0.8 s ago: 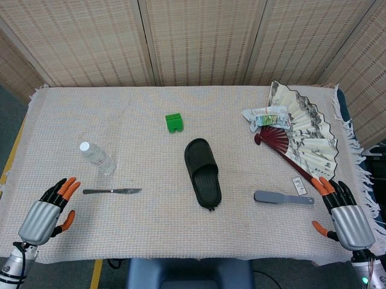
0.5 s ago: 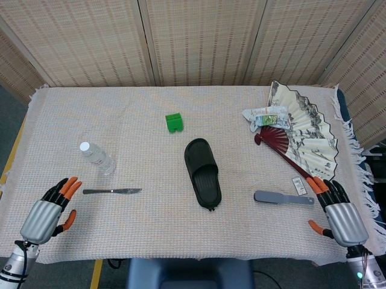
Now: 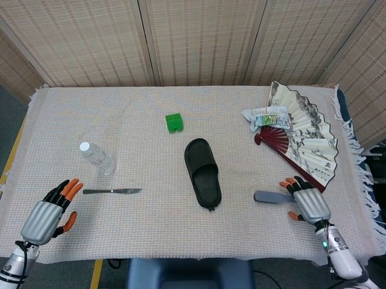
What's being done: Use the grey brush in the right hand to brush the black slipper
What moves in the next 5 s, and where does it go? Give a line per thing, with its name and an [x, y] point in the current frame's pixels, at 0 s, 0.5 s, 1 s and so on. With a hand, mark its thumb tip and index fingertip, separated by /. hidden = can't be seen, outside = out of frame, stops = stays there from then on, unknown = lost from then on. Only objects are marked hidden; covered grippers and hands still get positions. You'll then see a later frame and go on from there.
grey brush: [282, 197] [282, 197] [281, 195] [279, 193] [275, 183] [255, 160] [221, 153] [223, 155] [214, 153] [219, 154] [221, 156]
right robot hand: [289, 213]/[280, 183] [289, 207]/[284, 190] [286, 203]/[284, 190] [283, 199]/[283, 188] [278, 188]/[280, 178] [261, 166]/[261, 155] [229, 160]/[228, 150] [232, 162]/[230, 152] [221, 160]/[220, 150] [226, 160]/[224, 151] [229, 161]/[227, 152]

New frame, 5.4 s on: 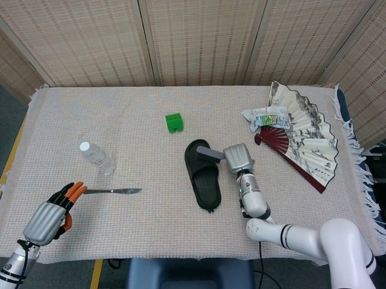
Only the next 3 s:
grey brush: [220, 156] [222, 160] [220, 162] [253, 173] [264, 185] stops
left robot hand: [68, 214]/[86, 187] [69, 214]/[87, 187] [68, 214]/[86, 187] [71, 216]/[89, 189] [73, 217]/[92, 190] [75, 216]/[91, 190] [77, 215]/[89, 189]
right robot hand: [228, 162]/[226, 152] [230, 165]/[229, 156] [228, 168]/[226, 158] [261, 181]/[257, 168] [271, 190]/[265, 173] [281, 192]/[270, 163] [291, 194]/[280, 156]

